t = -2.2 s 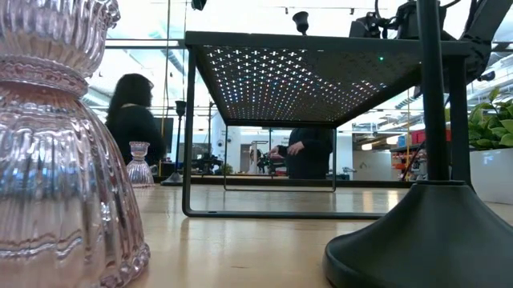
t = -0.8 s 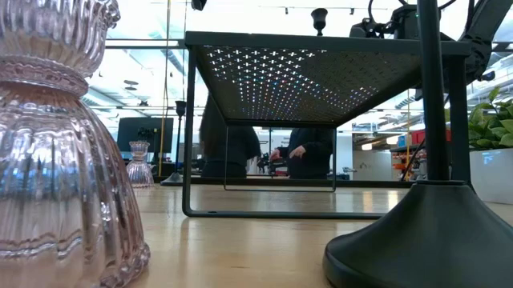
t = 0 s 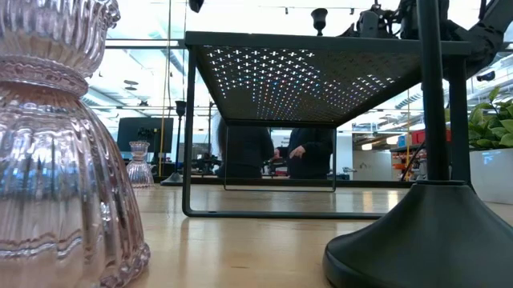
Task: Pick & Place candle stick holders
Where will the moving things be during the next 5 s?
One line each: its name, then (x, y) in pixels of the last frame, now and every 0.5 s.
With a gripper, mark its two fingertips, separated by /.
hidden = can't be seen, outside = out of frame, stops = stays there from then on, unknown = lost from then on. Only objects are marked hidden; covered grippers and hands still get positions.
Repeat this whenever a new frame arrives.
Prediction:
black metal candlestick holder: (177, 144) (177, 144) (177, 144) (177, 144) (177, 144) (177, 144) (177, 144) (177, 144) (179, 144) (182, 143) (187, 130)
robot's left gripper: outside (225, 39)/(226, 38) (181, 71)/(183, 71) (144, 107)/(146, 107) (158, 106)/(159, 106) (159, 110)/(167, 110) (165, 112)/(175, 111) (173, 121)/(183, 120) (187, 127)/(193, 127) (190, 131)/(190, 131) (196, 118)/(196, 118)
robot's right gripper: (307, 47)/(306, 61) (318, 39)/(316, 53) (328, 35)/(325, 49) (328, 36)/(326, 50) (328, 35)/(326, 49) (328, 33)/(326, 47) (329, 29)/(326, 43) (329, 28)/(326, 42) (329, 27)/(326, 42) (329, 27)/(326, 42) (328, 32)/(326, 47)

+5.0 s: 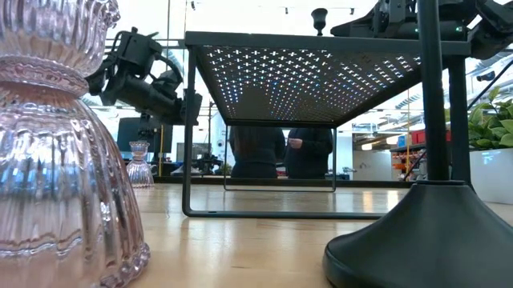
black metal candlestick holder: (187, 133) (188, 99) (190, 65) (199, 36) (237, 30) (265, 41) (274, 46) (279, 49) (281, 51) (284, 52) (285, 54)
robot's left gripper: (195, 119)/(195, 119) (196, 86)/(196, 86) (195, 35)/(195, 35) outside outside (284, 17)/(284, 17) (289, 26)/(289, 26) (293, 33)/(293, 33) (294, 29)/(294, 29) (298, 40)/(298, 40) (299, 44)/(299, 44)

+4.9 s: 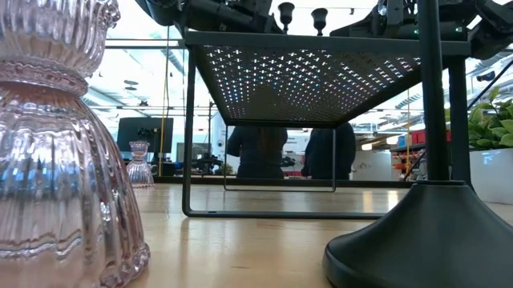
robot's left gripper: (299, 45)/(299, 45) (298, 45)/(300, 43) (296, 49)/(299, 45) (292, 50)/(300, 42) (277, 40)/(284, 30) (246, 10)/outside outside outside outside outside outside

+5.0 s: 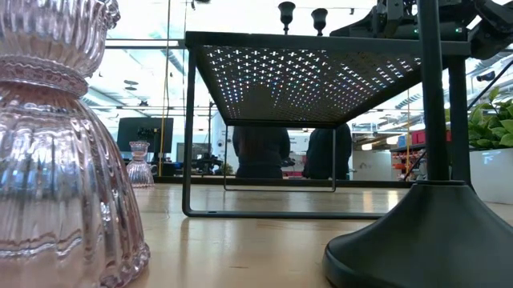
black metal candlestick holder: (433, 144) (433, 144) (433, 144) (433, 144) (436, 138) (449, 89) (411, 29) (352, 6) (292, 13) (231, 20) (216, 28)
robot's right gripper: (328, 36)/(326, 53) (328, 38)/(326, 55) (328, 41)/(326, 58) (328, 43)/(326, 59) (328, 46)/(326, 62) stops

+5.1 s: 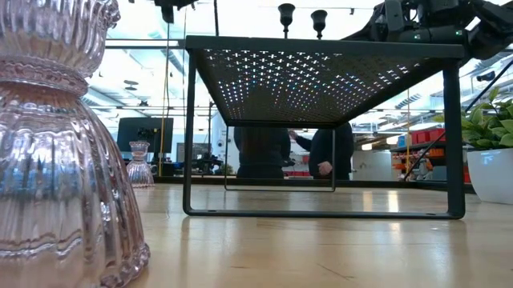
black metal candlestick holder: (216, 30) (231, 48) (242, 54) (243, 56) (244, 57) stops
robot's left gripper: outside (232, 12)/(232, 12) (244, 28)/(244, 28) (243, 30)/(243, 30) (247, 34)/(248, 33) (247, 36)/(247, 35) (246, 40)/(248, 35) (245, 37)/(249, 26) (218, 48)/(223, 40) (176, 84)/(182, 81) (141, 123)/(148, 125)

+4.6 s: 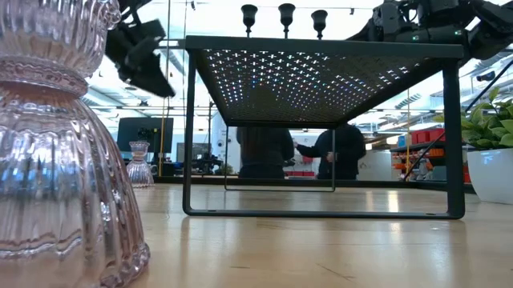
pink ribbed glass candle holder: (139, 165) (139, 165) (140, 165) (141, 165) (142, 165) (142, 165) (142, 165) (142, 164) (145, 156) (158, 114) (177, 46)
robot's left gripper: (168, 92)/(174, 90) (135, 133)/(142, 135) (120, 144)/(129, 148) (130, 141)/(138, 144) (133, 135)/(146, 139) (138, 140)/(152, 143) (135, 151)/(148, 156) (143, 151)/(151, 153) (146, 149)/(153, 150) (166, 108)/(171, 106) (187, 23)/(189, 10)

